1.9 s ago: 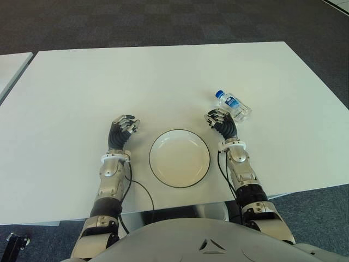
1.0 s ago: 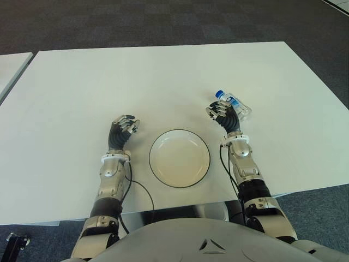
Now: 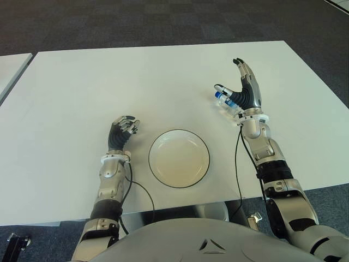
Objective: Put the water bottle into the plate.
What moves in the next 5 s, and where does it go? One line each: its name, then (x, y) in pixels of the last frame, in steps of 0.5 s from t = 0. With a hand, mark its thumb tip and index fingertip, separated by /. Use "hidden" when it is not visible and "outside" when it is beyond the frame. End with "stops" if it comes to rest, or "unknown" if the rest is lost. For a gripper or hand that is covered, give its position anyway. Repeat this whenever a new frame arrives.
clear water bottle with blue cap: (234, 106) (234, 106) (234, 106) (234, 106) (235, 107) (235, 107) (235, 108) (235, 108) (235, 106) (234, 105) (226, 106)
right robot hand: (215, 86)/(235, 61) (215, 83)/(235, 65) (216, 88)/(234, 77) (218, 99)/(234, 88) (219, 106)/(232, 93) (221, 110)/(230, 95) (220, 111)/(234, 98) (220, 112)/(237, 99) (220, 111)/(238, 98) (219, 109)/(238, 97) (209, 108)/(229, 97)

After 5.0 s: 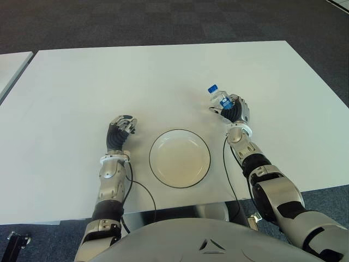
clear water bottle with blue cap: (226, 106) (227, 91) (215, 96) (201, 111) (190, 130) (183, 144) (180, 153) (178, 159) (177, 161) (175, 164) (175, 166)
right robot hand: (209, 108)/(229, 97) (210, 97)/(232, 80) (197, 106)/(216, 80) (186, 126)/(197, 94) (184, 150)/(180, 116) (183, 164)/(174, 132) (184, 172)/(172, 143) (183, 176)/(170, 148) (183, 178)/(168, 150) (181, 181)/(164, 154) (179, 183)/(159, 152)

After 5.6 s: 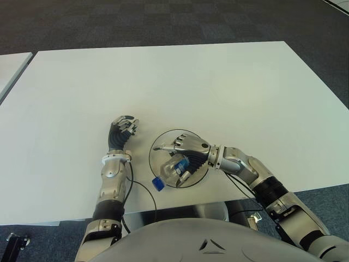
right robot hand: (177, 186)/(153, 148) (172, 180)/(152, 139) (172, 176)/(154, 135) (173, 173)/(157, 131) (182, 145)/(189, 103) (190, 116)/(221, 75) (200, 108)/(230, 76) (210, 105)/(232, 84) (217, 103)/(232, 92) (216, 104)/(225, 102) (211, 107)/(218, 108)

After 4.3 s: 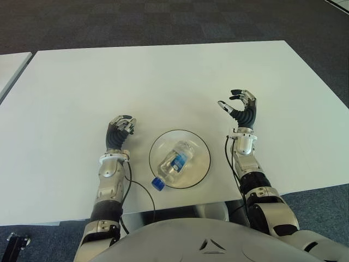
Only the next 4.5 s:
right robot hand: (219, 102)/(230, 98) (212, 106)/(219, 106) (211, 108)/(218, 111) (210, 110)/(217, 116) (210, 112)/(217, 120) (210, 111)/(217, 120) (210, 111)/(217, 120) (208, 113)/(214, 121) (207, 112)/(213, 121) (207, 110)/(213, 120)

